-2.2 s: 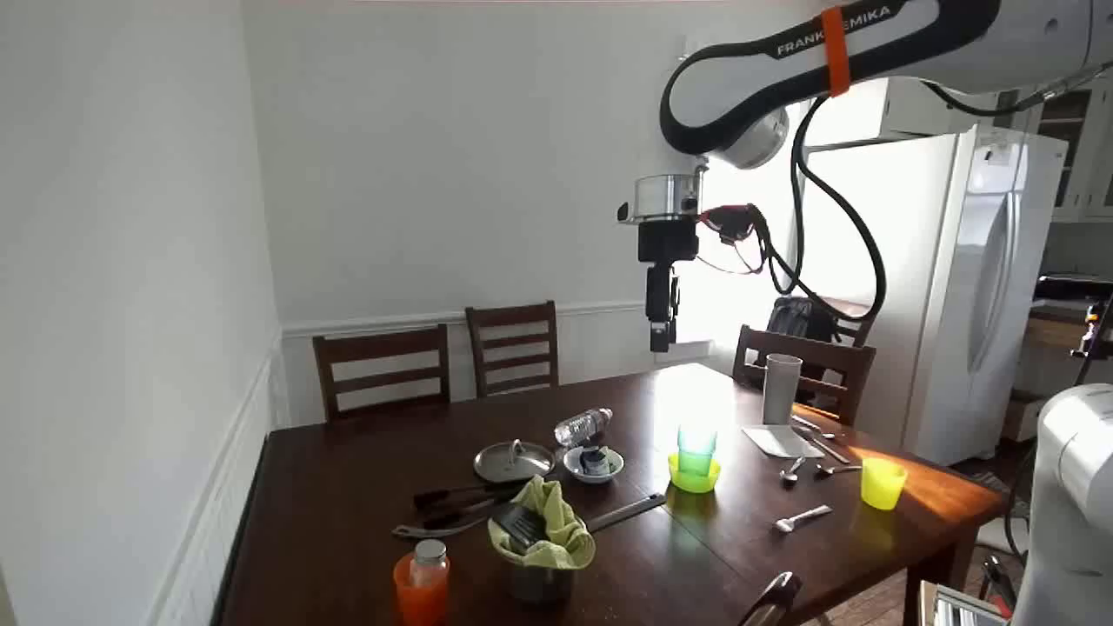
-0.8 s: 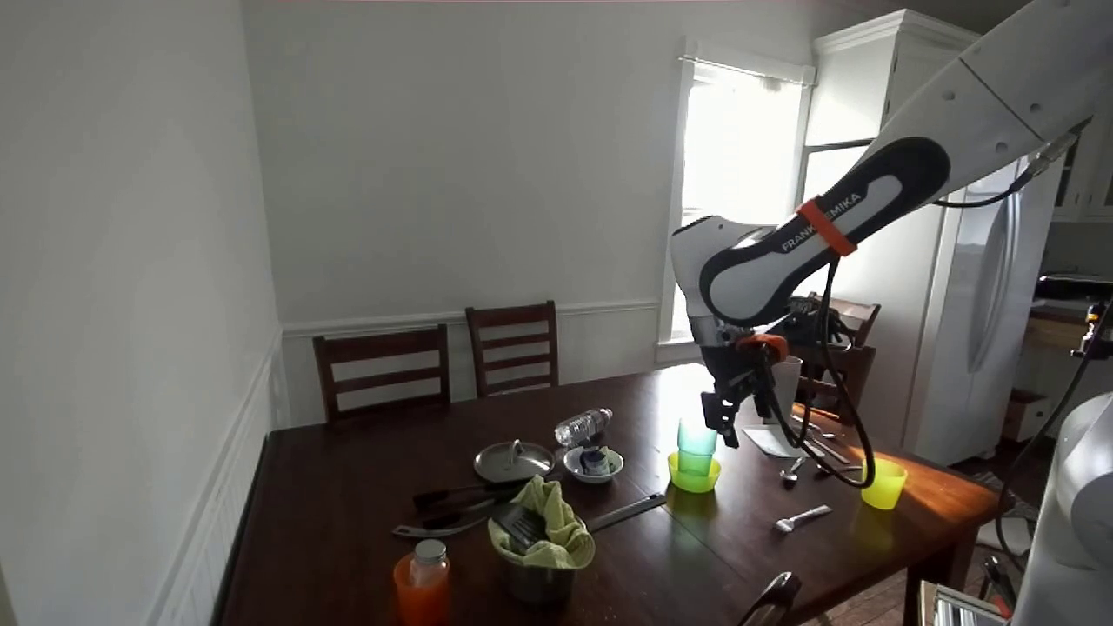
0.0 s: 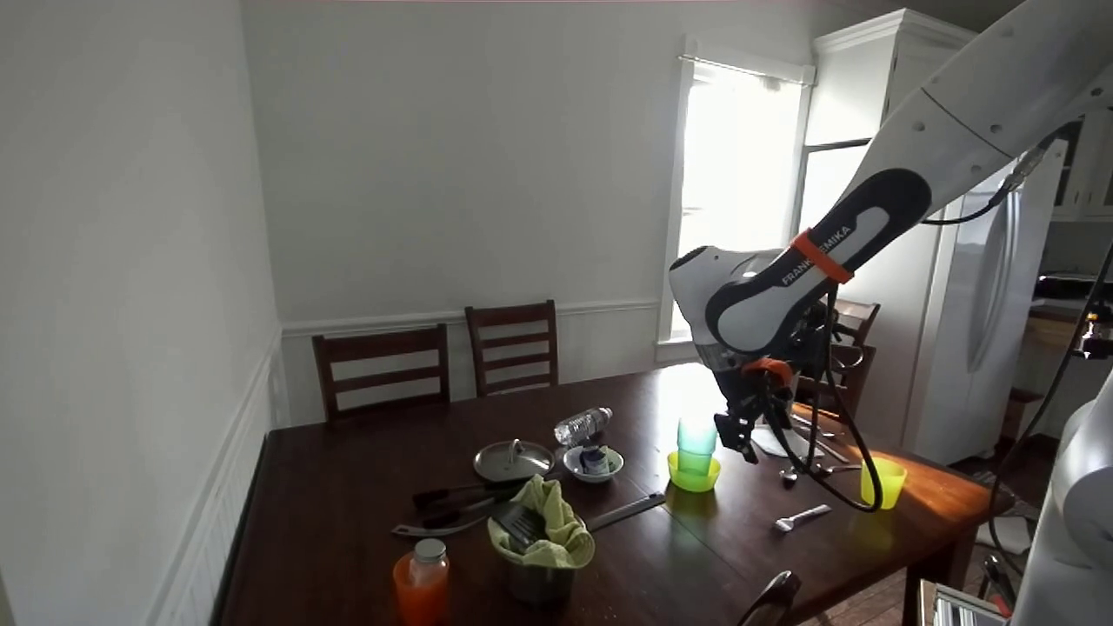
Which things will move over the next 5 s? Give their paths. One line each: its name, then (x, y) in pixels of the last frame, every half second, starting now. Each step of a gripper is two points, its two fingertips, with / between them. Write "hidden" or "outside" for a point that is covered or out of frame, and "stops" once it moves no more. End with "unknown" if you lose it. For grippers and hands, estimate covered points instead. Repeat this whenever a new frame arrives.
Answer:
gripper: (784, 428)/(753, 459) (801, 463)/(772, 497) (807, 479)/(777, 513) (801, 482)/(774, 517) (791, 493)/(767, 528) (788, 506)/(766, 541) (784, 507)/(764, 544) (784, 504)/(765, 542) (787, 501)/(768, 538) (790, 501)/(773, 535) (789, 510)/(779, 530)

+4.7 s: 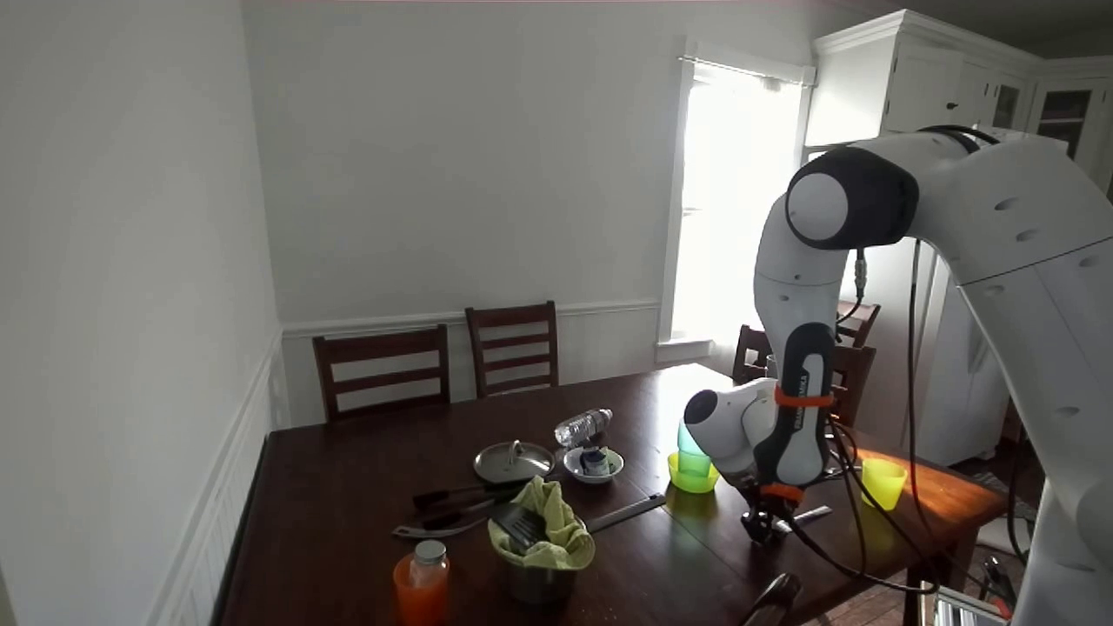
silver fork: (802, 518) (807, 514) (809, 511) (807, 504) (796, 492) (778, 477) (771, 463) (765, 449) (759, 436) (753, 422) (737, 405)
gripper: (790, 504)/(775, 534) (789, 511)/(780, 529) (788, 517)/(787, 519) (791, 507)/(790, 509) (772, 476)/(771, 478) (764, 469)/(763, 471) (762, 453)/(761, 455) (757, 435)/(756, 437) (750, 409)/(749, 411) (748, 410)/(747, 412) (728, 394)/(728, 396)

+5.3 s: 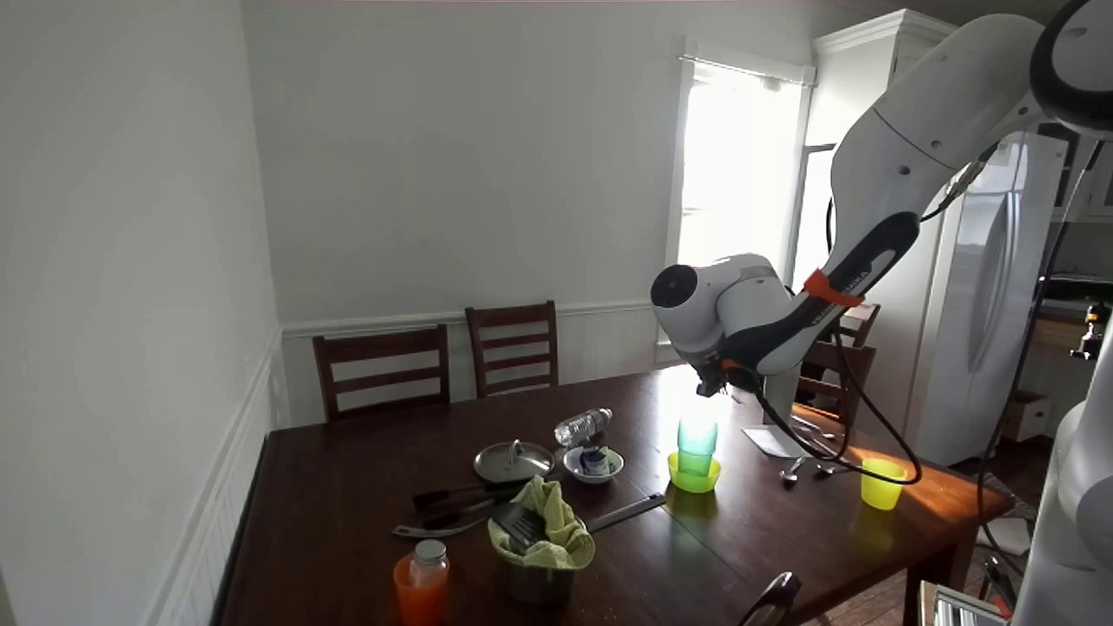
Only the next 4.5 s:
silver fork: (725, 393) (707, 388) (697, 392) (690, 397) (688, 406) (690, 415) (691, 420) (694, 430) (697, 440) (699, 445)
gripper: (720, 380)/(719, 382) (703, 373)/(702, 375) (695, 376)/(695, 378) (686, 377)/(685, 379) (687, 385)/(686, 387) (690, 394)/(689, 395) (690, 395)/(689, 397) (693, 408)/(692, 410) (702, 404)/(701, 406) (714, 388)/(700, 401)

